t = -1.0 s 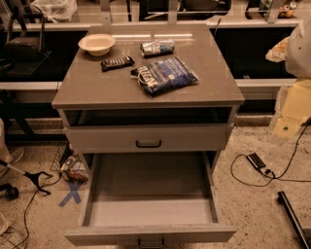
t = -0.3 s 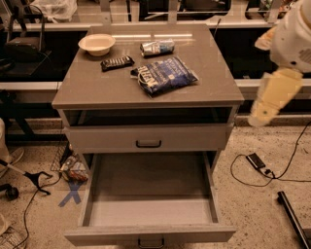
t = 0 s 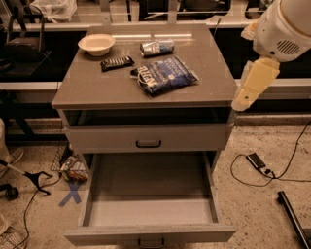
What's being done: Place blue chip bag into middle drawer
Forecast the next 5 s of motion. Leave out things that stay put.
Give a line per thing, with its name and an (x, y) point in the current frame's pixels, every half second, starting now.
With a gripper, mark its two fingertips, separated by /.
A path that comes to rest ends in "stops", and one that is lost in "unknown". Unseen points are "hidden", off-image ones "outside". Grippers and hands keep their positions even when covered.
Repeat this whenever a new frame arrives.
blue chip bag: (164, 76) (164, 76) (164, 76) (164, 76) (164, 76) (164, 76) (164, 76) (164, 77) (163, 75) (181, 75) (207, 87)
robot gripper with yellow fingers: (237, 108)/(237, 95) (211, 94)/(212, 81) (187, 87)/(189, 71) (177, 86)/(178, 70) (173, 87)/(172, 69) (172, 90)/(171, 71) (171, 93)/(170, 73) (171, 89)/(170, 79) (171, 83)/(171, 79) (191, 80)/(191, 76) (217, 92)/(217, 88)

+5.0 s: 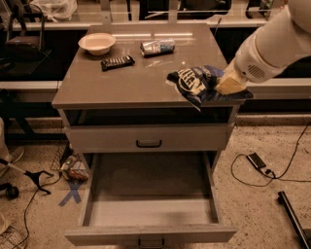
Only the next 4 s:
blue chip bag: (207, 87) (211, 105) (205, 129) (193, 156) (176, 179) (164, 188) (157, 193) (156, 206) (156, 206)
robot gripper with yellow fingers: (217, 92)/(217, 88) (222, 110)/(222, 106) (215, 134)/(215, 130) (202, 161)/(202, 157) (185, 185)/(185, 181) (170, 193)/(170, 189) (162, 197)/(161, 190) (158, 203)/(158, 192) (159, 209)/(158, 197)

